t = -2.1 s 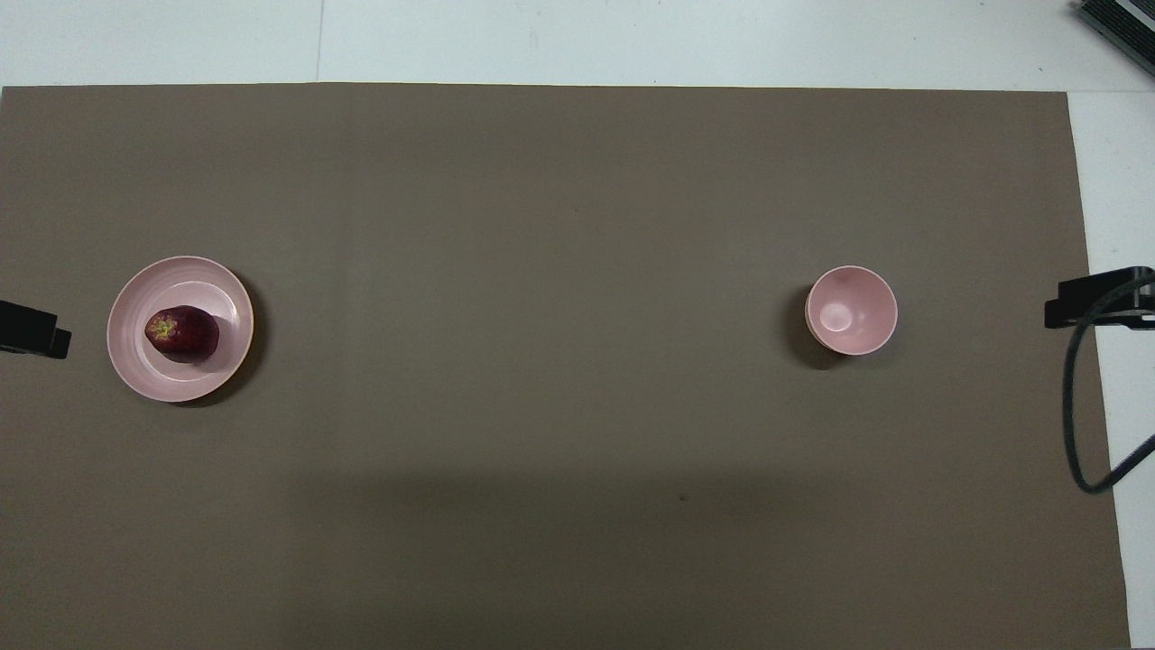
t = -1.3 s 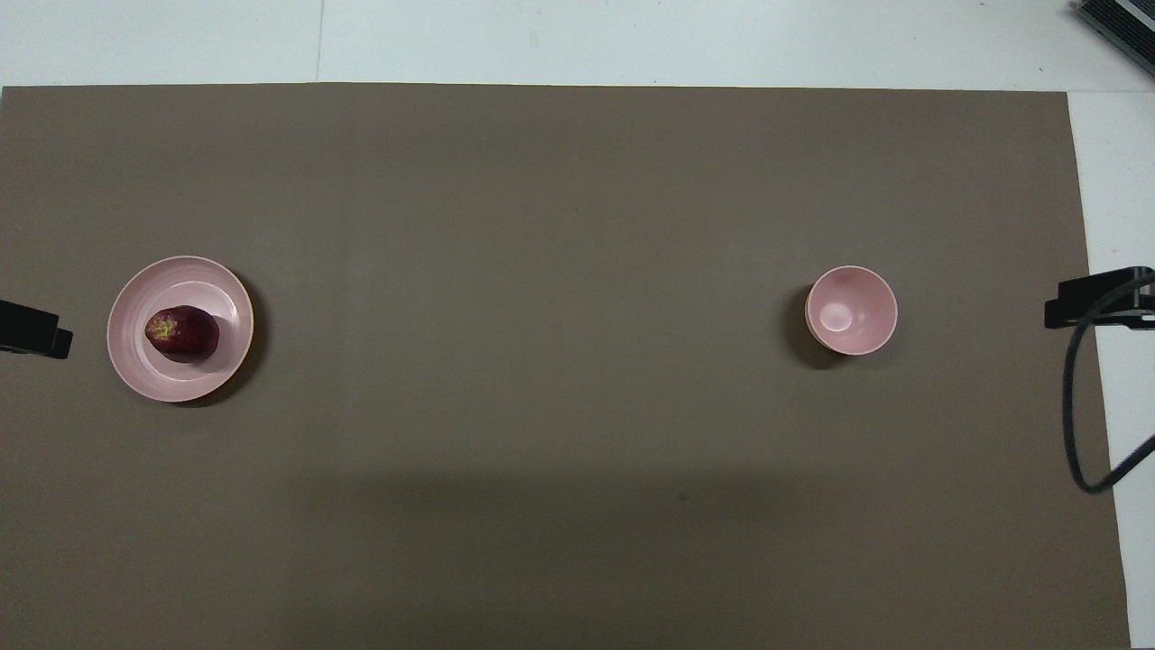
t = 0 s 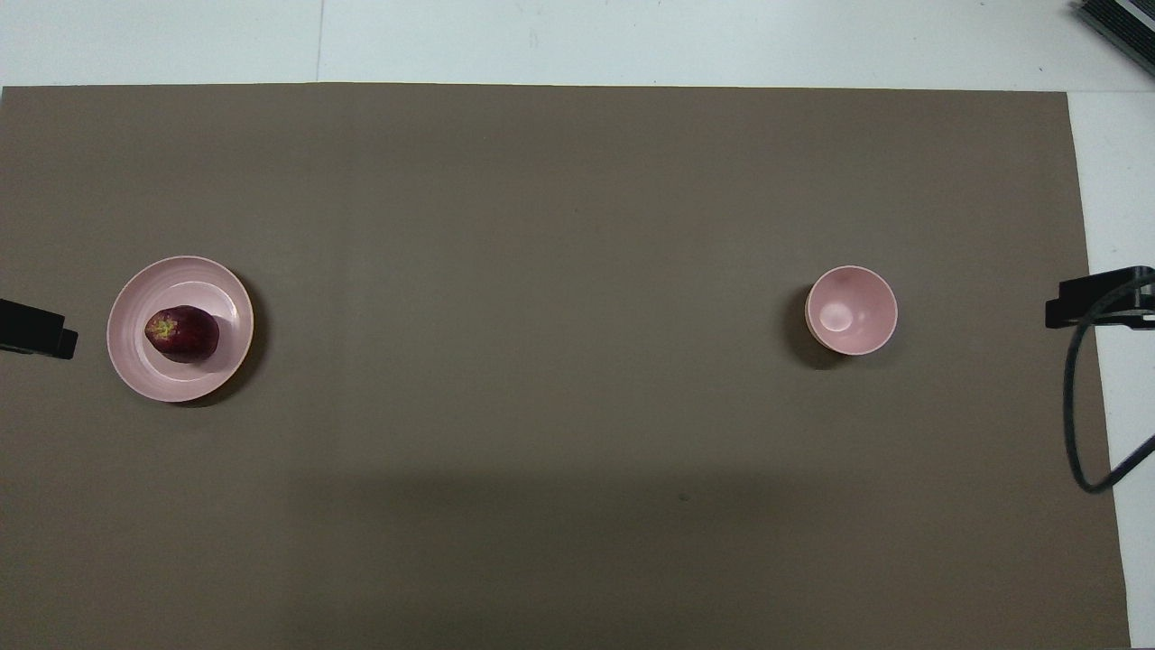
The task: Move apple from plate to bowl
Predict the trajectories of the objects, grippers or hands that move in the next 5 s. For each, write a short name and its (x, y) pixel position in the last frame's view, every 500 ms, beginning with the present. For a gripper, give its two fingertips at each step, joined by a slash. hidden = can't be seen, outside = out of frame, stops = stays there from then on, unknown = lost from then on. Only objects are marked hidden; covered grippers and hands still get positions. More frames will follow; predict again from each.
dark red apple: (182, 334) (182, 334) (182, 334) (182, 334) (182, 334) (182, 334) (182, 334) (182, 334) (181, 333) (211, 352) (339, 344)
robot's left gripper: (56, 349)/outside (56, 349)/outside (57, 343)/outside (87, 334)/outside (128, 337)/(36, 333) (152, 341)/(73, 334) (194, 335)/(124, 329) (190, 330)/(142, 326) (182, 330)/(133, 325) (211, 349)/(161, 346) (343, 335)/(300, 345)
robot's right gripper: outside/(1056, 315) outside/(1056, 315) outside/(1056, 315) outside/(1056, 315) outside/(1069, 314) outside/(1069, 314) outside/(1067, 315) (1104, 318)/(999, 287) (997, 307)/(915, 255) (876, 335)/(816, 258) (745, 349)/(710, 250)

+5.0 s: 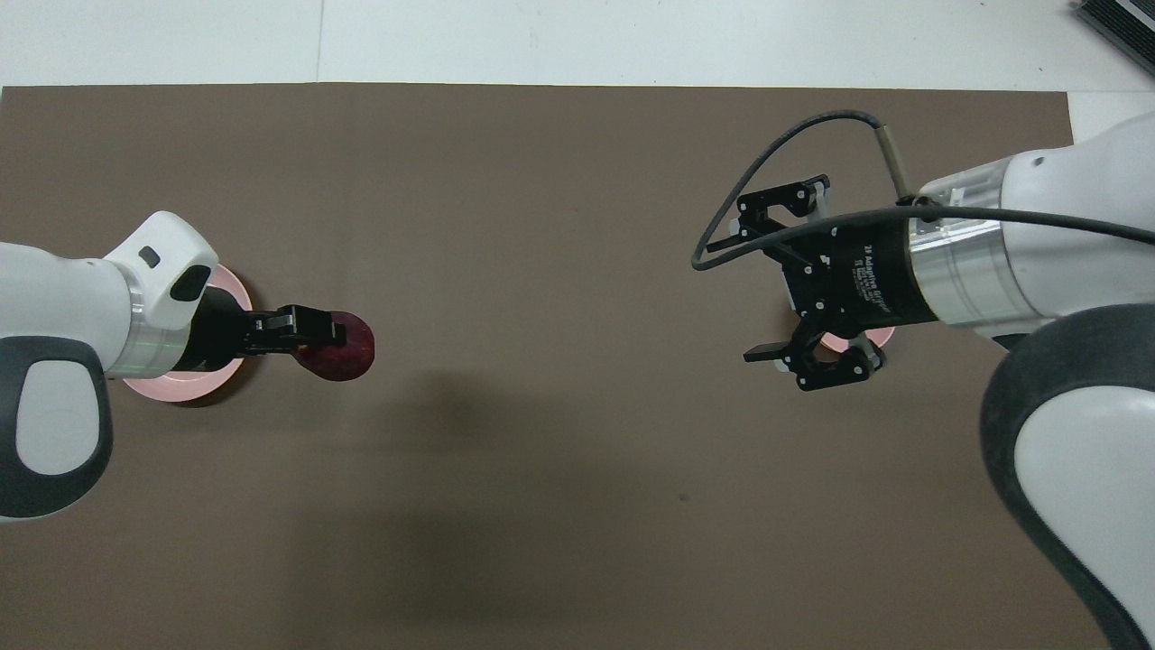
dark red apple: (334, 345) (471, 329) (563, 321) (579, 317) (592, 323) (594, 327) (594, 327) (611, 314) (651, 322) (823, 335) (916, 322)
robot's left gripper: (336, 335)/(293, 344) (475, 317)/(433, 332) (562, 309)/(519, 326) (576, 301)/(533, 319) (602, 311)/(558, 329) (605, 312)/(561, 331) (607, 311)/(563, 330) (593, 290)/(529, 318) (472, 310)/(404, 330) (338, 327)/(257, 333) (241, 312)/(152, 309)
robot's right gripper: (751, 349)/(716, 251) (643, 343)/(624, 243) (610, 366)/(596, 272) (600, 366)/(589, 275) (579, 367)/(570, 282) (579, 365)/(570, 295) (581, 364)/(572, 294) (596, 353)/(589, 283) (642, 360)/(630, 292) (833, 359)/(793, 309) (934, 330)/(882, 303)

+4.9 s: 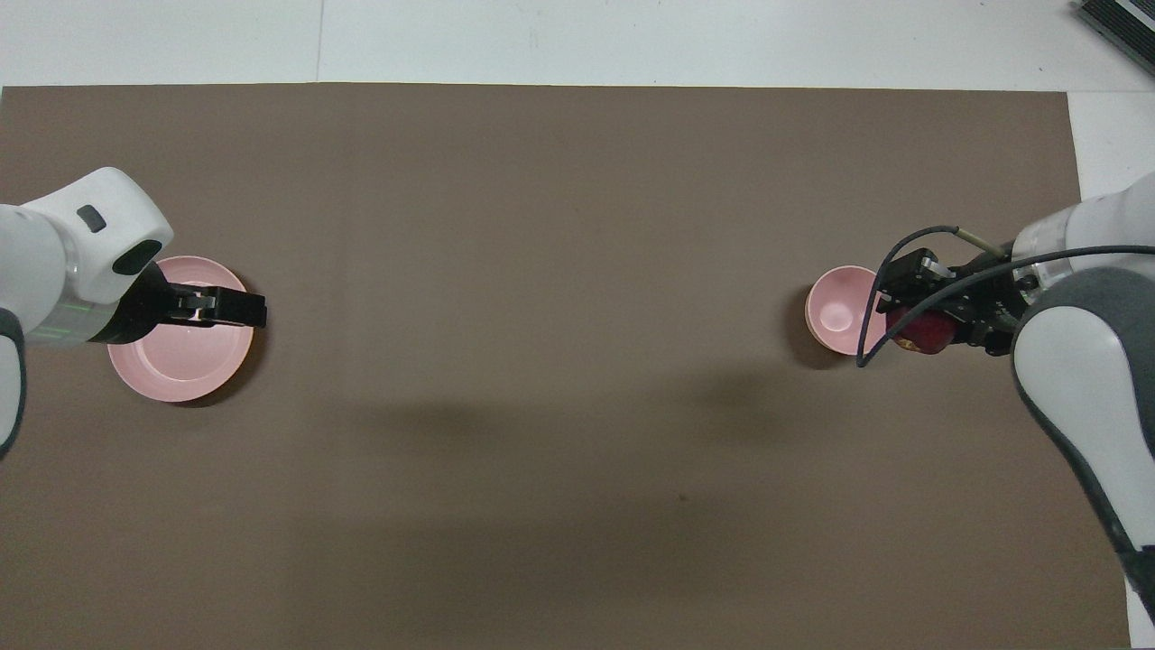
dark red apple: (922, 325) (886, 309) (859, 305) (848, 302) (845, 302) (845, 300) (844, 302) (842, 305) (840, 308) (847, 311) (850, 311)
robot's left gripper: (255, 318)/(168, 315) (167, 297)/(67, 294) (136, 319)/(31, 312) (133, 334)/(28, 327) (121, 336)/(17, 326) (100, 335)/outside stops
robot's right gripper: (930, 336)/(878, 306) (898, 316)/(850, 293) (871, 317)/(826, 296) (860, 313)/(817, 293) (856, 314)/(813, 295) (856, 309)/(813, 290) (855, 311)/(812, 292) (853, 319)/(810, 301) (864, 321)/(807, 296) (885, 309)/(824, 284) (982, 288)/(907, 265)

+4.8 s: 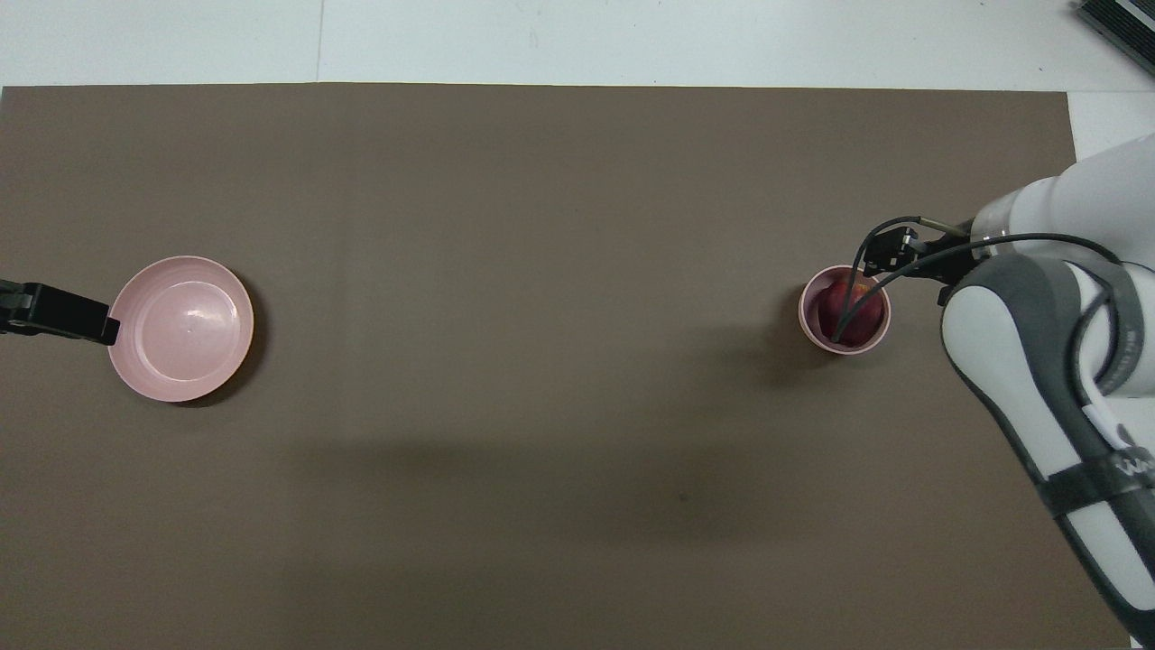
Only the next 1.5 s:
robot's right gripper: (935, 296)/(867, 270) (1089, 298)/(995, 281) outside/(1079, 317) outside/(1060, 350)

